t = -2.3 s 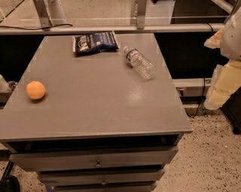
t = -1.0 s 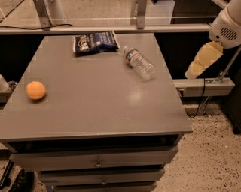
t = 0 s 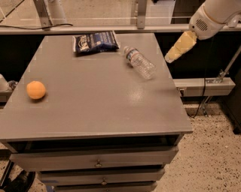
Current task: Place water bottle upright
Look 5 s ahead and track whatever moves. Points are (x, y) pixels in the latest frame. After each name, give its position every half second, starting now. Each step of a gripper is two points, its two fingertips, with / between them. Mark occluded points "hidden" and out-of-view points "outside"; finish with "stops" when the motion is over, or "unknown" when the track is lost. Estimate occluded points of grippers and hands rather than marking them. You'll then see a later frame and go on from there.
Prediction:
clear plastic water bottle: (140, 63) (140, 63) (140, 63) (140, 63) (140, 63) (140, 63) (140, 63) (145, 58) (151, 50) (156, 40) (151, 33)
robot gripper with yellow fingers: (167, 60)/(199, 35) (148, 48)/(179, 30) (134, 41)/(166, 29) (125, 47)/(159, 36) (119, 52)/(153, 42) (116, 59)/(146, 49) (125, 64)/(142, 56) (130, 59)/(144, 51) (136, 50)/(148, 42) (141, 39)/(153, 31) (137, 31)/(146, 23)

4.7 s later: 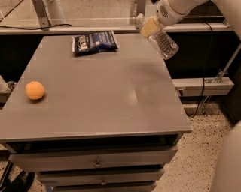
clear plastic water bottle: (158, 37) (147, 31) (139, 24) (133, 23) (135, 23) (131, 24) (128, 25) (124, 32) (122, 40) (124, 45) (125, 49)
robot gripper with yellow fingers: (143, 35)/(155, 27) (133, 29)/(142, 20) (127, 21)/(134, 13) (121, 20)/(128, 12) (123, 19)/(130, 11) (120, 21)/(130, 13) (118, 23)/(130, 14) (115, 30)/(127, 20) (113, 38)/(127, 28) (116, 43)/(129, 33) (117, 46)/(130, 37)

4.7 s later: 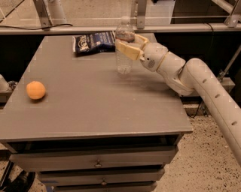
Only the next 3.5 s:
clear plastic water bottle: (125, 47) (125, 50) (126, 53) stops
robot gripper with yellow fingers: (116, 44)/(130, 35) (117, 47)/(131, 38) (118, 51)/(132, 41) (119, 54)/(133, 43) (119, 55)/(134, 45) (119, 60)/(136, 43) (120, 66)/(140, 40) (122, 68)/(143, 40)

